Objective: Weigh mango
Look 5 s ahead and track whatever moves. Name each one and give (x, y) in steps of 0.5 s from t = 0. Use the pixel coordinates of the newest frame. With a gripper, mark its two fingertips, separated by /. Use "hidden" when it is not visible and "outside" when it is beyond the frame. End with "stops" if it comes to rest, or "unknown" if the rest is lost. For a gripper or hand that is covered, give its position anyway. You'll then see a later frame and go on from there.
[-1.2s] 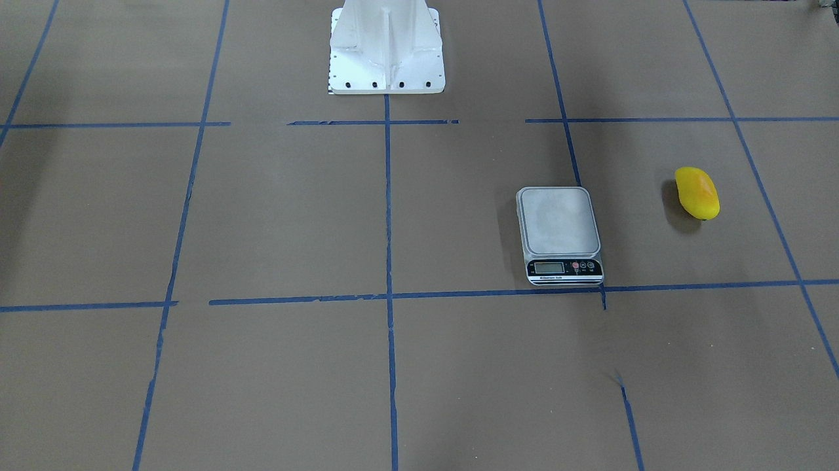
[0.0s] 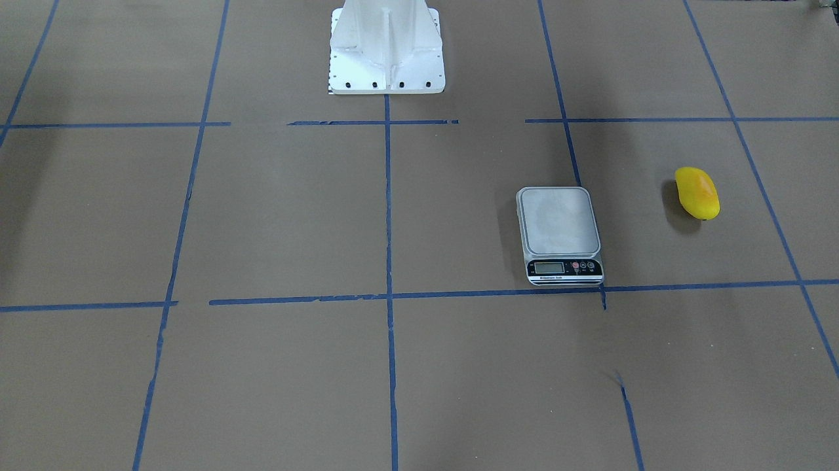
yellow mango: (697, 192) (697, 192) (697, 192) (695, 192) (692, 192) (671, 197) (617, 210) (579, 218) (574, 218) (568, 218) (565, 218)
robot's left gripper: outside (783, 180)/(740, 177) (743, 189)/(702, 187) (723, 192)/(683, 191) (713, 197)/(675, 195) (684, 198)/(658, 196) (626, 219)/(598, 218) (584, 222)/(556, 222) (579, 222)/(550, 221) (614, 227)/(570, 226) (812, 232)/(756, 226)

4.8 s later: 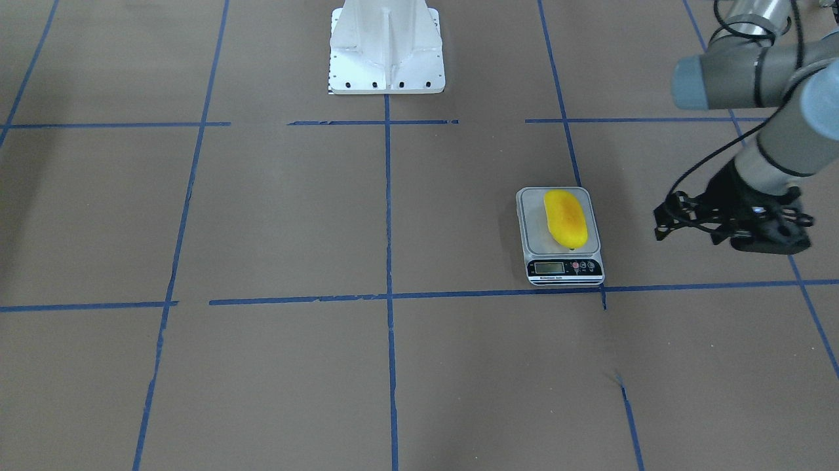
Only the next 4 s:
robot's left gripper: (710, 239)/(659, 235) outside outside outside outside outside outside stops

